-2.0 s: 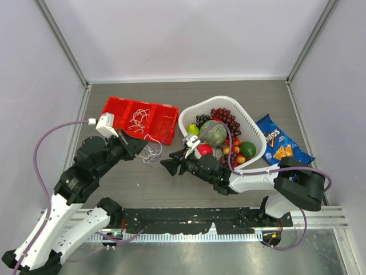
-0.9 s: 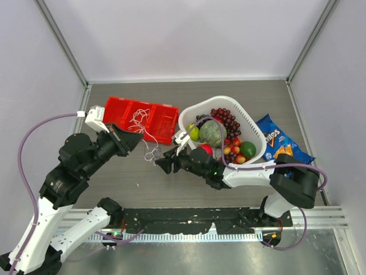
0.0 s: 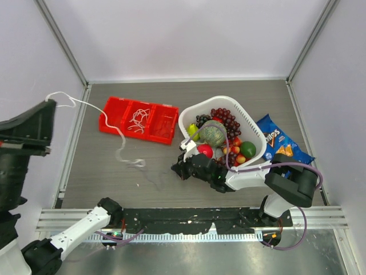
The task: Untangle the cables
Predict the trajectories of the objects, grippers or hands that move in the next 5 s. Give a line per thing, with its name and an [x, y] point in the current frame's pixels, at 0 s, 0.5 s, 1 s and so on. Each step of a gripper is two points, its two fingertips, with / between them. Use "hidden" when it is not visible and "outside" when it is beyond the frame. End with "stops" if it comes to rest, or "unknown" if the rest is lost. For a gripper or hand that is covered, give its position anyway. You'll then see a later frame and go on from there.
white cable: [103, 123] [102, 114] [100, 119] [101, 115] [107, 107] [108, 107] [116, 108] [118, 115] [127, 129] [130, 149] [129, 147]
thin purple cable: [153, 176] [149, 170] [127, 182] [126, 175] [136, 171] [138, 173] [151, 172] [169, 175] [181, 179] [196, 175] [214, 173]
robot's left gripper: [56, 97]/[57, 98] [70, 80]/[70, 80] [80, 80]/[81, 80] [81, 79]/[81, 79] [78, 75]/[78, 75] [82, 73]/[82, 73] [85, 73]/[85, 73] [78, 79]/[78, 79] [91, 95]/[92, 95] [78, 124]/[79, 124] [70, 133]/[71, 133]
robot's right gripper: [172, 167]/[172, 167] [178, 169]/[178, 169] [152, 162]/[161, 151] [132, 164]/[140, 154] [121, 162]/[127, 154] [122, 153]/[129, 148] [146, 162]/[146, 162] [180, 171]/[180, 171] [188, 173]/[188, 173] [205, 160]/[205, 160] [224, 162]/[224, 162]

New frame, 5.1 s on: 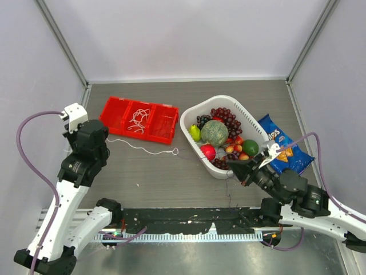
white cable: [129, 147] [99, 172] [115, 156] [143, 156] [150, 156] [150, 156] [151, 156] [149, 153] [143, 136] [138, 121] [134, 120]
thin purple cable: [216, 173] [256, 174] [231, 178] [191, 169] [199, 176] [201, 178] [202, 178] [204, 178] [205, 178] [205, 178] [194, 174]
robot's left gripper: [70, 134]/[71, 134] [71, 143]/[71, 142] [112, 135]/[113, 135] [126, 151]/[126, 151] [138, 151]/[140, 150] [134, 158]/[149, 146] [143, 161]/[151, 153] [141, 154]/[141, 154] [127, 120]/[128, 119] [131, 120]/[133, 119] [122, 118]/[136, 108]
robot's right gripper: [227, 162]/[227, 162] [265, 150]/[265, 150] [207, 153]/[207, 153] [188, 150]/[188, 150] [198, 154]/[198, 154] [197, 158]/[197, 158] [198, 159]/[199, 159] [200, 159]/[200, 159] [202, 159]/[202, 159] [203, 159]/[203, 159] [194, 163]/[194, 163]

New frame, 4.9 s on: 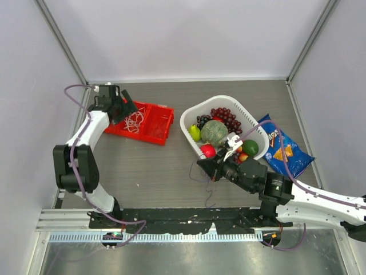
thin purple cable: [202, 178] [176, 165] [159, 151] [170, 167] [173, 173] [170, 178] [169, 180] [170, 180] [171, 178] [163, 166] [133, 134]
robot's left gripper: [124, 118]/[137, 109] [122, 140]/[136, 133] [120, 143]/[136, 136] [137, 160]/[149, 150] [150, 166]/[163, 159] [158, 168]/[176, 166] [158, 173]/[178, 167] [161, 182]/[179, 170] [171, 176]/[178, 171] [169, 166]/[169, 166] [138, 131]/[138, 131]
robot's right gripper: [198, 161]/[198, 161] [175, 158]/[176, 157] [158, 136]/[158, 136] [170, 166]/[170, 166] [171, 163]/[180, 159] [183, 150]/[193, 145] [191, 156]/[201, 152] [197, 155]/[208, 151] [201, 155]/[211, 151] stops

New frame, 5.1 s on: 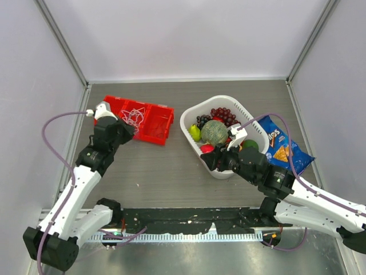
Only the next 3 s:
thin purple cable: [129, 131] [108, 114] [113, 115] [112, 113] [111, 114] hidden [111, 114]
robot's left gripper: [132, 127]/[133, 127] [105, 105]/[105, 105] [113, 107]/[114, 107] [109, 107]/[109, 107] [108, 117]/[111, 112] [142, 96]/[148, 93] [172, 112]/[185, 125]
robot's right gripper: [201, 155]/[211, 152] [203, 156]/[212, 152] [207, 155]/[216, 151] [206, 156]/[215, 152] [206, 155]/[215, 152] [207, 152]/[217, 150] [229, 139]/[248, 139]

